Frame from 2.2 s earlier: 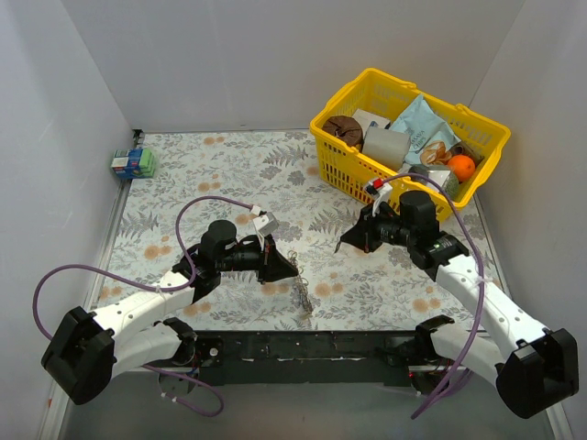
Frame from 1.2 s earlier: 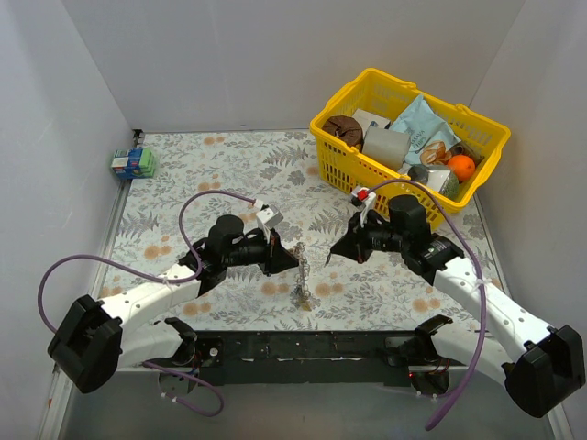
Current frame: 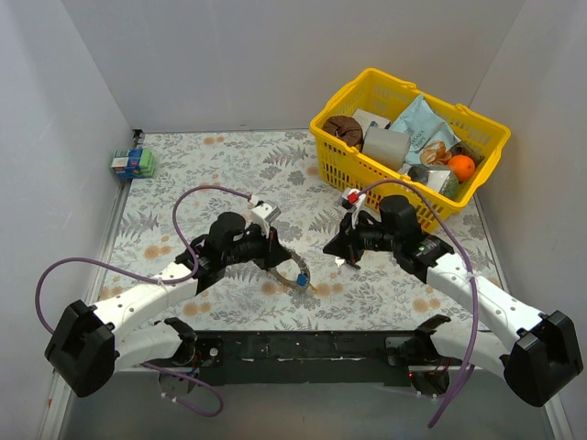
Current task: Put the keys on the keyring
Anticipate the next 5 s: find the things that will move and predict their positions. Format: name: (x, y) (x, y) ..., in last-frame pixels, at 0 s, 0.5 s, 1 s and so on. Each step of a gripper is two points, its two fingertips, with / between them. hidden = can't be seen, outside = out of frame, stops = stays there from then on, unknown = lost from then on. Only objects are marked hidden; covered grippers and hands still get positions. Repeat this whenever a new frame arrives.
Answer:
silver key with dark head: (346, 263) hidden hidden hidden (338, 260) (338, 261) (336, 263) (329, 262) stops
robot's right gripper: (323, 249)/(323, 249) (331, 256)/(344, 247) (337, 265)/(352, 257) (336, 266)/(349, 260) (337, 259)/(340, 258) (335, 257)/(337, 256) (334, 256)/(345, 251) (329, 257)/(338, 253) (330, 258)/(336, 255) (329, 256)/(337, 253) (329, 260)/(337, 259)

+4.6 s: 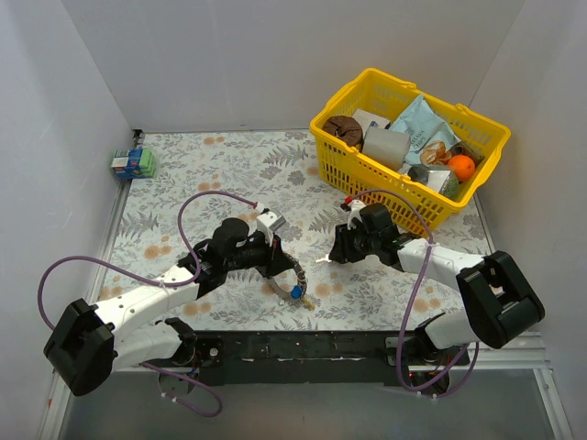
large metal keyring with blue and yellow tags: (287, 278) (287, 278) (287, 278) (287, 278) (286, 280) (284, 282) (284, 284) (284, 287) stops
silver key with dark head: (327, 259) (325, 259) (324, 259) (326, 256) (325, 256) (324, 257) (323, 264) (317, 273) (311, 278) (309, 282) (307, 284)
robot's left gripper: (293, 263)/(295, 264) (294, 264)/(295, 265) (294, 264)/(295, 265) (294, 264)/(295, 265) (292, 267)/(293, 268) (293, 269)/(294, 271) (294, 270)/(296, 271) (297, 273)/(298, 274) (299, 277)/(300, 278) stops
robot's right gripper: (329, 256)/(337, 254) (329, 260)/(336, 258) (330, 260)/(330, 260) (333, 254)/(333, 254) (328, 248)/(328, 248) (327, 251)/(327, 251) (325, 258)/(325, 258) (318, 268)/(318, 268) (313, 273)/(313, 273) (310, 277)/(310, 277) (308, 279)/(308, 279)

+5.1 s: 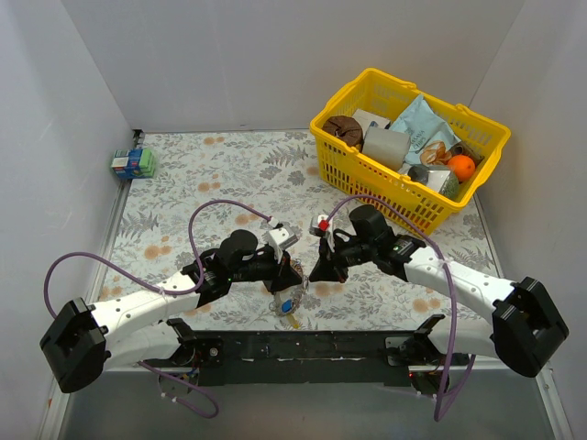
robot's right gripper: (309, 278)/(309, 278) (310, 276)/(310, 276) (310, 276)/(310, 276) (308, 277)/(308, 277) (308, 277)/(308, 277) (308, 278)/(308, 278) (307, 278)/(307, 278) (307, 279)/(307, 279) (306, 279)/(306, 279) (309, 284)/(312, 263) (311, 292)/(310, 266)

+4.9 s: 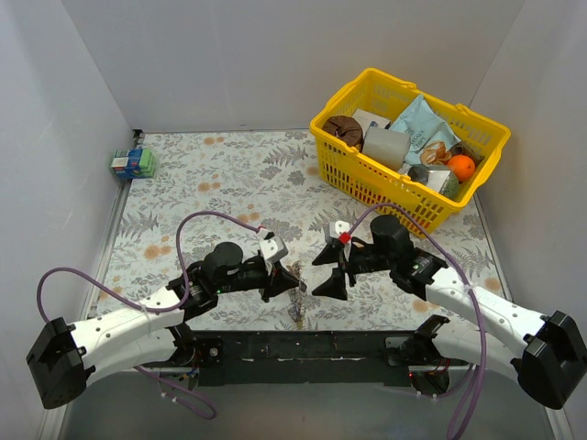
large metal keyring with blue and yellow tags: (297, 293) (304, 296) (304, 297) (305, 297) (303, 298) (305, 299) (302, 291) (304, 286) stops
silver key with dark head: (303, 287) (305, 290) (305, 290) (305, 290) (304, 291) (304, 291) (309, 284) (320, 285) (327, 290) stops
robot's left gripper: (299, 281)/(300, 283) (301, 282)/(301, 284) (301, 283)/(302, 285) (301, 283)/(301, 285) (301, 284)/(302, 285) (299, 282)/(301, 288) (297, 276)/(302, 293) (308, 274)/(313, 291) (319, 275)/(320, 293) (322, 278)/(323, 293) (324, 273)/(325, 282)
robot's right gripper: (311, 291)/(311, 264) (306, 287)/(304, 272) (304, 286)/(302, 277) (304, 288)/(303, 279) (303, 284)/(303, 284) (303, 283)/(303, 283) (309, 273)/(309, 273) (325, 281)/(325, 281) (325, 282)/(325, 282) stops

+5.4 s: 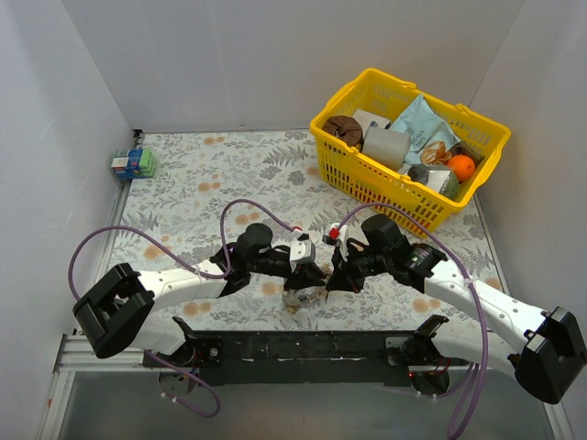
silver key with dark head: (327, 294) (327, 294) (327, 293) (327, 292) (327, 292) (325, 290) (322, 287) (318, 288) (315, 286) (310, 288) (311, 288)
robot's left gripper: (326, 278)/(326, 284) (327, 281)/(326, 284) (325, 282)/(325, 288) (326, 277)/(326, 284) (326, 282)/(326, 284) (324, 280)/(324, 282) (321, 279)/(322, 281) (317, 282)/(317, 284) (313, 279)/(313, 281) (307, 278)/(307, 280) (311, 283)/(311, 284)
robot's right gripper: (325, 286)/(325, 286) (326, 285)/(326, 285) (325, 284)/(325, 284) (325, 284)/(325, 284) (325, 284)/(325, 284) (324, 285)/(327, 274) (323, 280)/(331, 256) (326, 280)/(337, 257) (322, 279)/(330, 257) (319, 286)/(325, 264) (322, 280)/(332, 258)

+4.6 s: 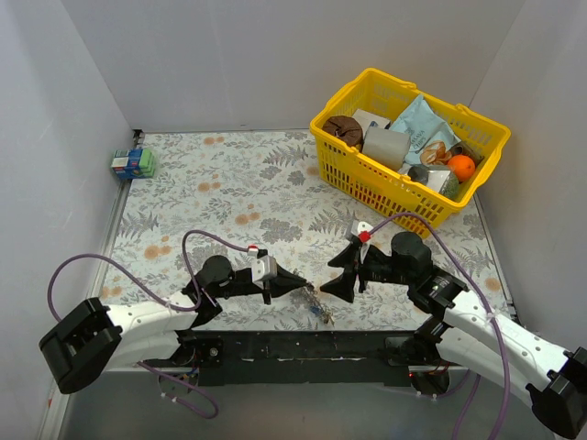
large metal keyring with blue and yellow tags: (312, 299) (314, 295) (313, 292) (315, 290) (304, 292) (301, 292) (299, 293) stops
robot's right gripper: (320, 287)/(327, 264) (323, 278)/(333, 256) (322, 278)/(331, 258) (325, 276)/(335, 256) (329, 284)/(339, 274) (322, 295)/(332, 285) (330, 286)/(344, 275) (321, 285)/(325, 271) (319, 292)/(319, 285) stops

